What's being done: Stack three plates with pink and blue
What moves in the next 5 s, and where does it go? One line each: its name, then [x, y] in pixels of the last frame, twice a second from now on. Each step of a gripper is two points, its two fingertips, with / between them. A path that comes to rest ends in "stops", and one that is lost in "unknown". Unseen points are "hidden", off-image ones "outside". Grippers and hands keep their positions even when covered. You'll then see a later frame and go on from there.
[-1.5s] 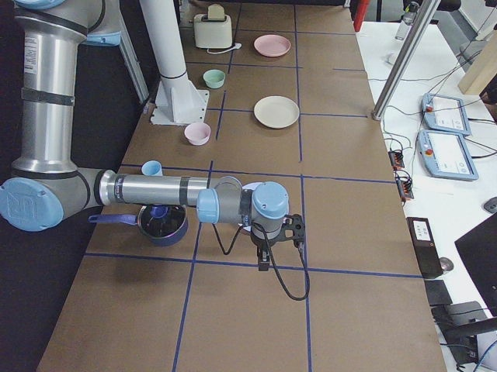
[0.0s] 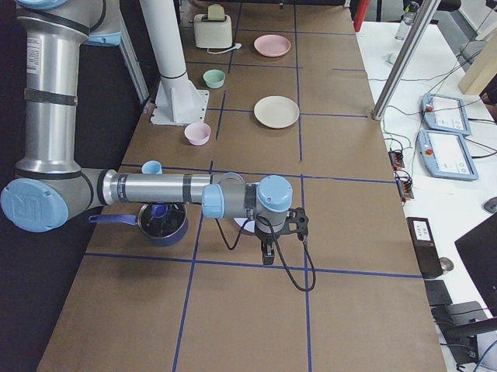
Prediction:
pink plate: [272, 45] [272, 45] [272, 45] [272, 45] [272, 45] [278, 53] [286, 62] [286, 76] [281, 94] [276, 110] [276, 110]
right gripper: outside outside outside [273, 40]/[273, 37] [273, 39]/[273, 37] [277, 45]/[277, 43] [283, 53]/[283, 50] [285, 62]/[285, 59] [284, 72]/[284, 69] [283, 82]/[283, 79] outside

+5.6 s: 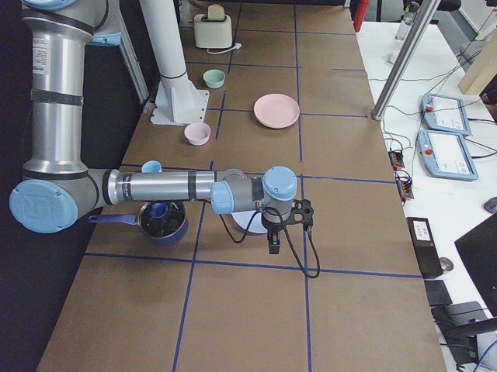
light blue plate: [259, 208] [259, 208] [260, 206] [264, 201] [273, 173] [284, 130] [281, 106] [275, 100] [276, 104] [276, 108] [276, 109]
left gripper: [274, 253]/[274, 250] [265, 254]/[266, 249] [260, 250]/[260, 245] [260, 238]/[261, 234] [268, 206]/[268, 203] [277, 157]/[278, 154] [273, 126]/[273, 123] [271, 119]/[272, 117] [281, 131]/[281, 128] [291, 143]/[291, 140] [308, 184]/[309, 181]

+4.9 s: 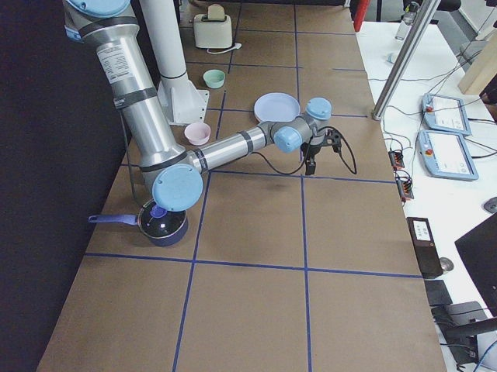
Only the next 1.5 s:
left gripper: [309, 175]/[311, 172] [302, 216]/[303, 213] [295, 258]/[295, 253] [292, 279]/[290, 274]

